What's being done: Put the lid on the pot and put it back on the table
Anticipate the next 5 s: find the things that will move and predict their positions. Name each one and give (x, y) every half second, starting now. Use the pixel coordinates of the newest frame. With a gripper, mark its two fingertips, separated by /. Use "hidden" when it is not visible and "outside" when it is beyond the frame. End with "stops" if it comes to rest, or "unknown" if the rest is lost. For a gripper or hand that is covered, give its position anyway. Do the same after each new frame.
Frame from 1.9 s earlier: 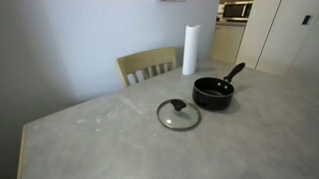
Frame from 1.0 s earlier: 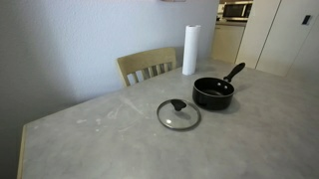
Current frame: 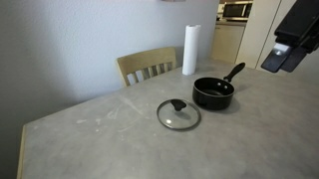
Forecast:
gripper: (284, 70)/(269, 69) (283, 71)/(267, 72) (263, 62)/(247, 65) (233, 68)/(219, 77) (216, 78)/(203, 88) (210, 78)/(194, 87) (193, 86)/(177, 94) (178, 93)/(166, 103) (181, 97)/(171, 109) (180, 100)/(172, 111) (180, 105)/(176, 110)

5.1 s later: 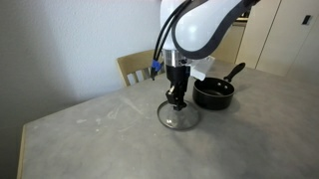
glass lid with black knob: (179, 114) (175, 101) (185, 94) (204, 89) (216, 85) (214, 82) (212, 79) (213, 81) (215, 82) (215, 88) (216, 91)
gripper: (180, 105)/(177, 110) (177, 95)/(173, 100) (180, 73)/(175, 77) (200, 69)/(194, 73) (225, 77)/(218, 81) (228, 76)/(220, 78) (218, 71)/(210, 72) (219, 74)/(211, 75) (221, 75)/(213, 75) (221, 81)/(213, 82) (224, 81)/(210, 83)

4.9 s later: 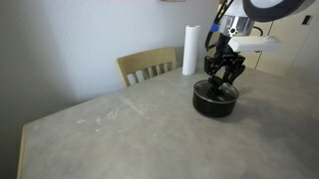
glass lid with black knob: (216, 91) (216, 91) (216, 91) (216, 91) (216, 91) (216, 91) (212, 89) (196, 85) (176, 92) (167, 113) (165, 118)
gripper: (223, 82)/(211, 83) (226, 76)/(206, 77) (231, 63)/(210, 66) (231, 67)/(210, 70) (229, 84)/(209, 86) (221, 85)/(211, 86) (218, 84)/(209, 85) (202, 72)/(193, 74) (176, 84)/(167, 86) (173, 110)/(165, 113) (168, 110)/(160, 113)

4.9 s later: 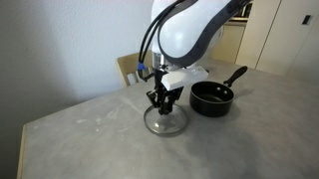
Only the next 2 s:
gripper: (169, 111)/(161, 114) (168, 107)/(154, 112) (166, 80)/(144, 85) (163, 66)/(138, 69) (163, 66)/(138, 69)

